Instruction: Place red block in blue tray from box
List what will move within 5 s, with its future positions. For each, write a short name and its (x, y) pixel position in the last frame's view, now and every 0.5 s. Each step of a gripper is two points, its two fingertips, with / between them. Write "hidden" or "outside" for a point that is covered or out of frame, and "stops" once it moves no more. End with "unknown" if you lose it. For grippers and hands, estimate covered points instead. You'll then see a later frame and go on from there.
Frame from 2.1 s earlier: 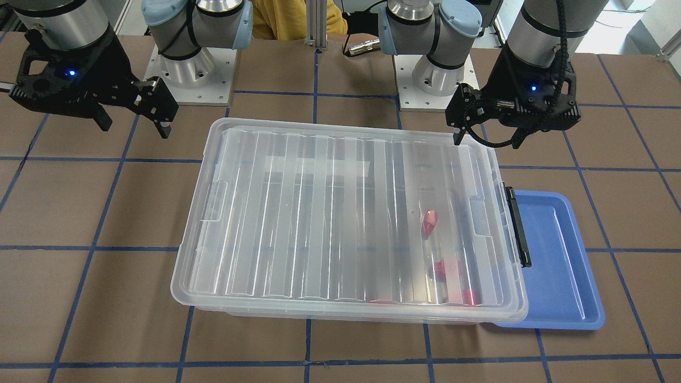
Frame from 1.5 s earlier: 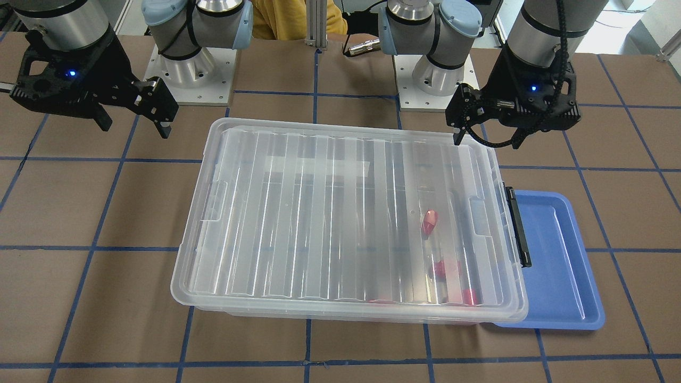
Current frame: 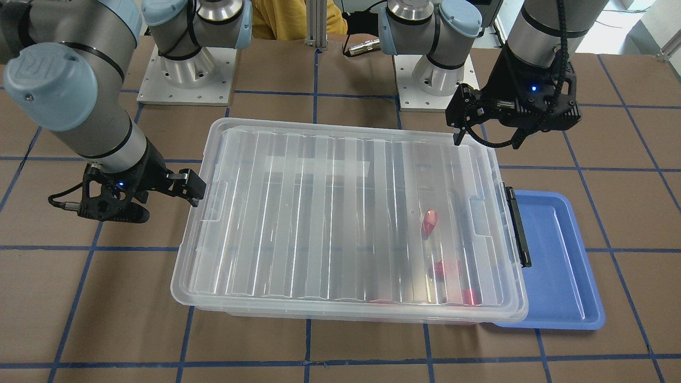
clear plastic box lid: (349, 218) (349, 218) (344, 218) (339, 218) (332, 218) (320, 217) (307, 217) (290, 216) (277, 215) (265, 214) (253, 214)
robot's right gripper: (195, 201)/(148, 198) (200, 208)/(154, 205) (201, 211)/(155, 209) (195, 213)/(149, 212) (185, 216)/(138, 215) (171, 217)/(124, 217) (160, 218)/(113, 219) (144, 218)/(96, 220) (138, 218)/(89, 221) (124, 217)/(75, 221) (110, 216)/(60, 220)

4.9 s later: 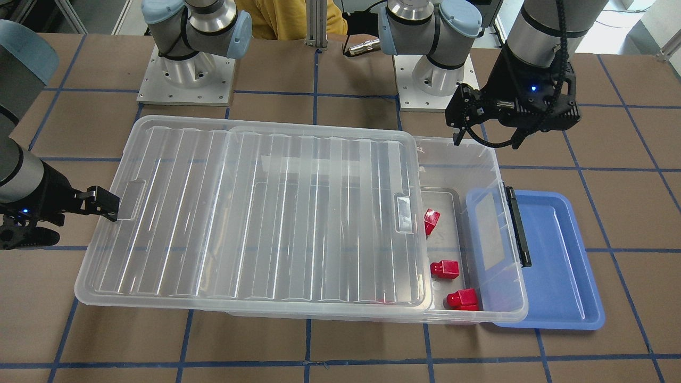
clear plastic box lid: (256, 214) (245, 213) (239, 213) stops
robot's left gripper: (510, 146)/(457, 142) (510, 146)/(457, 142) (510, 146)/(457, 142) (510, 146)/(457, 142) (504, 151)/(453, 147) (481, 175)/(436, 166) (464, 189)/(424, 179) (453, 198)/(415, 189) (451, 204)/(414, 195) (452, 208)/(416, 201) (452, 210)/(416, 204)
robot's right gripper: (114, 216)/(64, 220) (102, 216)/(52, 220) (94, 215)/(44, 219) (93, 213)/(42, 216) (93, 193)/(40, 192) (118, 166)/(63, 161) (132, 160)/(77, 154) (147, 146)/(92, 142) (164, 141)/(107, 137) stops

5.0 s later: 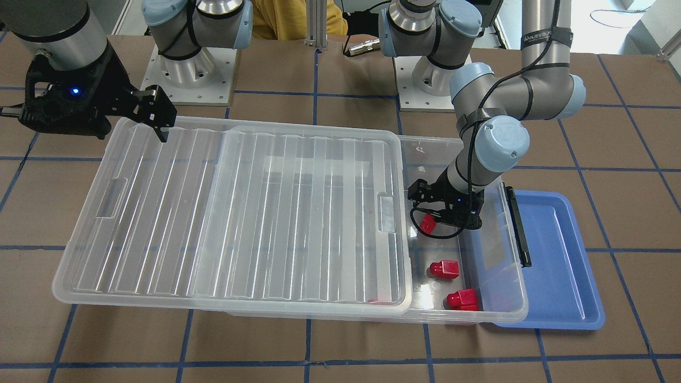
red block: (429, 222) (429, 223) (429, 223) (430, 224) (442, 228) (490, 219) (539, 210) (555, 221) (550, 246) (545, 255) (540, 256)
robot's left gripper: (452, 210)/(416, 204) (449, 214)/(415, 207) (447, 216)/(414, 209) (438, 219)/(423, 216) (444, 220)/(431, 217) (466, 203)/(451, 201) (536, 198)/(519, 195) (569, 218)/(554, 215) (557, 242)/(543, 239) (548, 248)/(535, 245) (550, 249)/(534, 245)

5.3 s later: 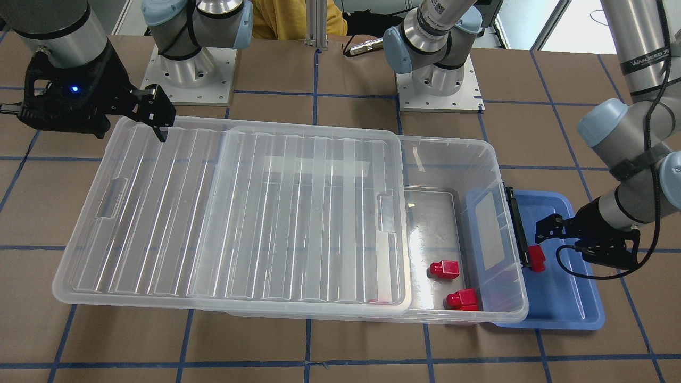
clear plastic box lid: (236, 213) (236, 213) (236, 213) (236, 213) (236, 213) (238, 213) (245, 214) (254, 215) (277, 215) (299, 215) (319, 216)
robot's left gripper: (570, 247)/(538, 240) (570, 215)/(526, 207) (504, 173)/(453, 165) (479, 148)/(427, 140) (492, 142)/(439, 135) stops
robot's right gripper: (163, 138)/(106, 135) (153, 148)/(97, 144) (101, 168)/(50, 161) (74, 180)/(22, 175) (71, 192)/(19, 188) (83, 195)/(33, 192) (88, 196)/(38, 193) (102, 199)/(54, 195) (124, 201)/(77, 197) (144, 200)/(96, 199) (168, 199)/(120, 200)

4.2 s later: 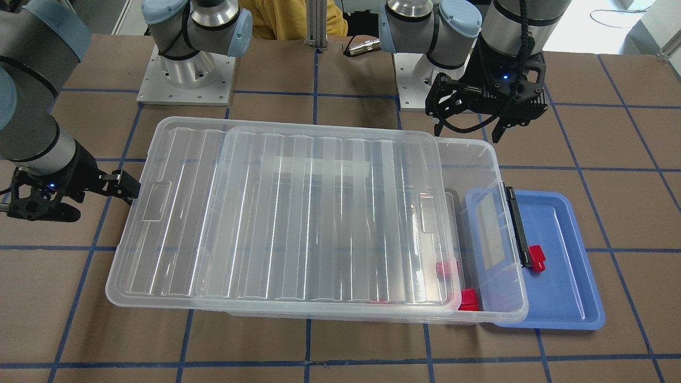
clear plastic box lid: (285, 215) (306, 215) (326, 216) (338, 216) stops
robot's right gripper: (132, 201)/(84, 198) (152, 200)/(104, 200) (174, 199)/(126, 199) (185, 198)/(138, 199) (187, 198)/(140, 200) (169, 193)/(115, 195) (163, 158)/(106, 155) (169, 151)/(114, 144) (175, 137)/(122, 130) stops

